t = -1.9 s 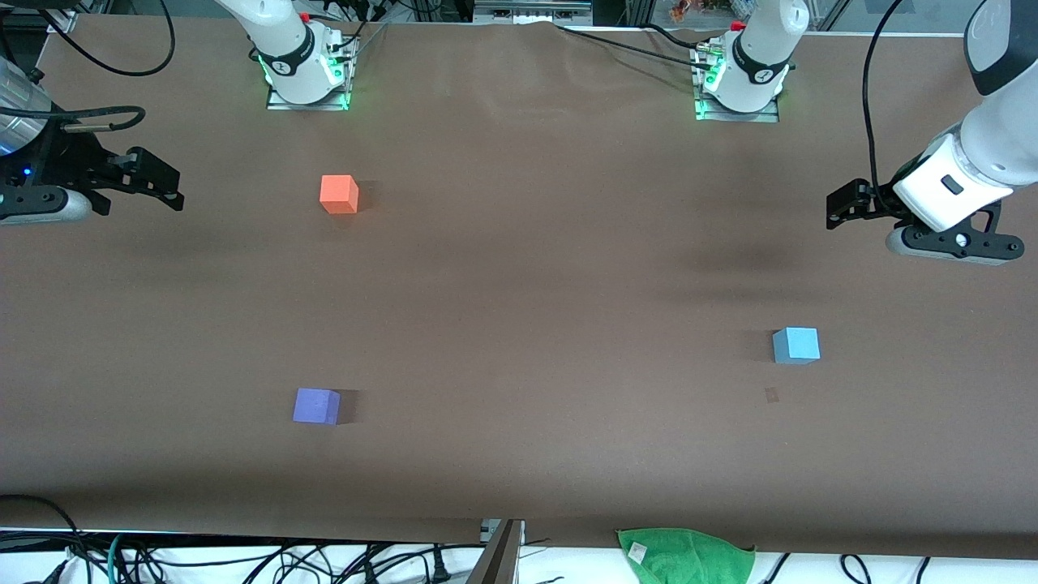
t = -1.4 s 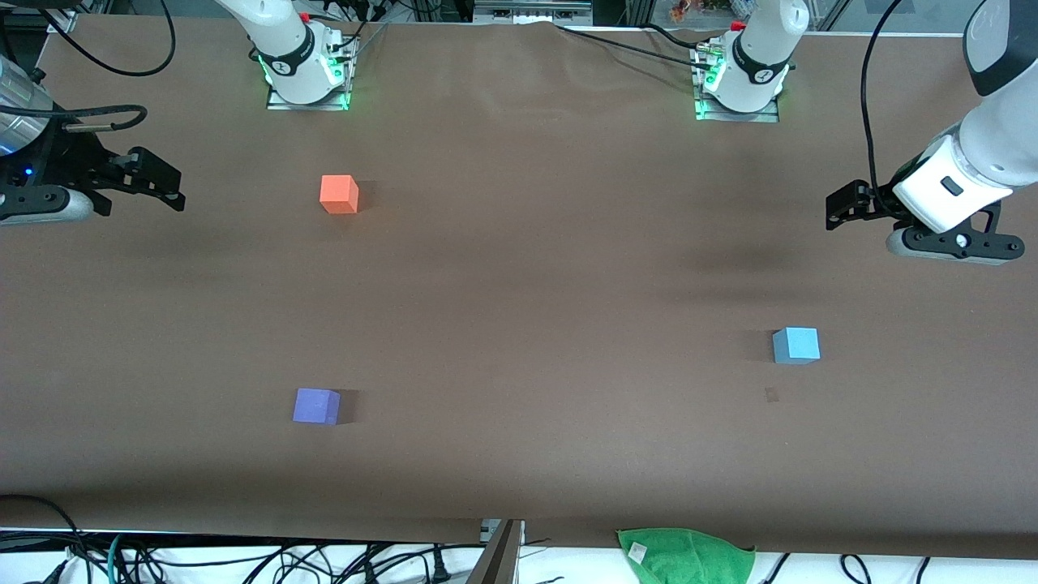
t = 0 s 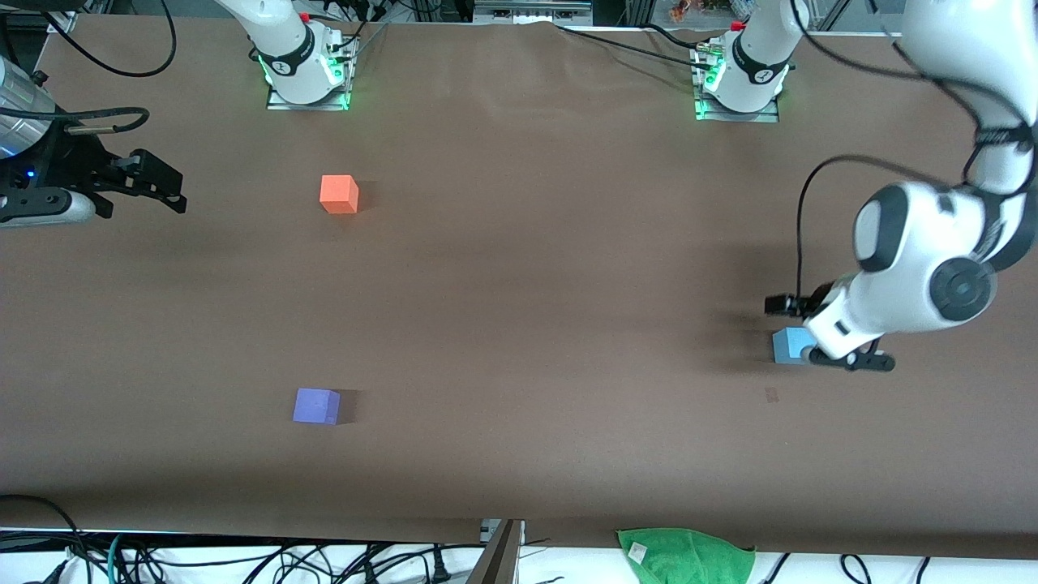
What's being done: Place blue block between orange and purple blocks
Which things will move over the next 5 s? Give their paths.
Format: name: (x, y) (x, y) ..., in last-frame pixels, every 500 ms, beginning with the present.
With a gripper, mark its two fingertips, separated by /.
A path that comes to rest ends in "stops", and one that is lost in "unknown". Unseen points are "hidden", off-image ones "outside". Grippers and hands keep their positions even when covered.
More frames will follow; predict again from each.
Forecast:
light blue block: (796, 346) (796, 346) (796, 346) (796, 346) (736, 328) hidden hidden hidden (529, 277) stops
robot's left gripper: (771, 309)/(820, 314) (789, 346)/(838, 350) (778, 345)/(823, 349) (773, 344)/(808, 346) (736, 329)/(762, 332) (594, 284)/(622, 287) (509, 272)/(539, 276) (516, 275)/(559, 280) (545, 280)/(594, 281) (669, 302)/(724, 302) (803, 245)/(870, 255)
robot's right gripper: (114, 212)/(181, 207) (113, 215)/(180, 211) (113, 216)/(180, 212) (113, 216)/(180, 212) (113, 216)/(180, 212) (114, 216)/(181, 212) (115, 216)/(182, 212) (115, 216)/(182, 212) (115, 216)/(182, 212) (115, 217)/(182, 213) (154, 253)/(214, 249)

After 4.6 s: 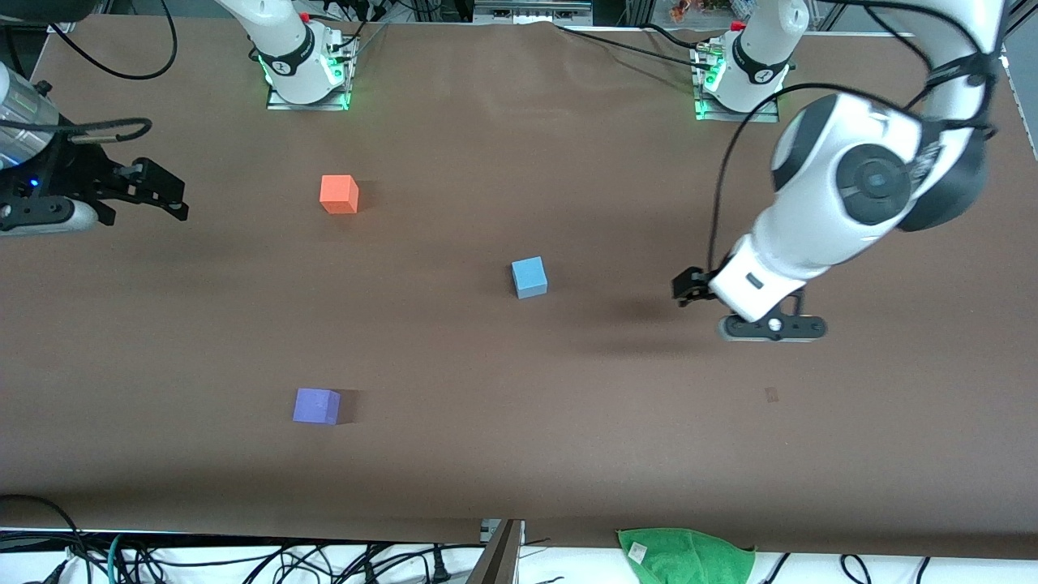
light blue block: (529, 277) (529, 277) (529, 277) (529, 277) hidden hidden (529, 277) hidden (470, 302) (350, 312) (332, 284)
robot's left gripper: (683, 300)/(740, 301) (827, 226)/(896, 236) (845, 199)/(909, 209) (886, 214)/(953, 220) (880, 216)/(950, 222) (877, 215)/(946, 221) (877, 214)/(946, 220) (868, 212)/(934, 220) stops
robot's right gripper: (117, 219)/(183, 215) (160, 258)/(219, 254) (256, 300)/(308, 292) (451, 312)/(498, 307) (504, 302)/(549, 295) (505, 285)/(547, 278) (508, 283)/(550, 275) (521, 286)/(546, 281) (458, 318)/(484, 314) (321, 310)/(347, 306) (320, 291)/(344, 288)

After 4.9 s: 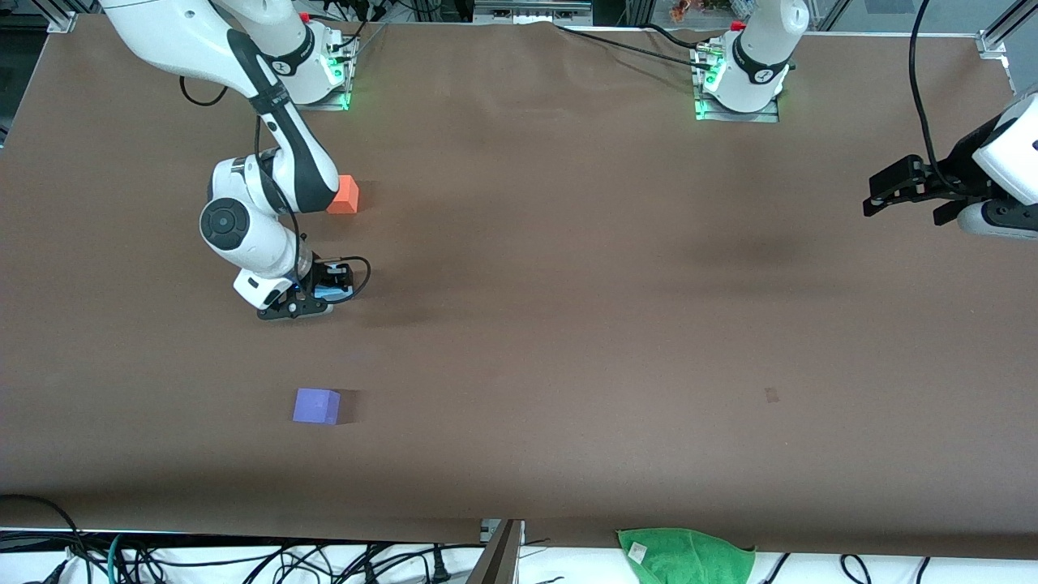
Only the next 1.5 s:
robot's right gripper: (319, 291)/(343, 288) (318, 293)/(345, 290) (285, 288)/(330, 287) (204, 252)/(259, 252)

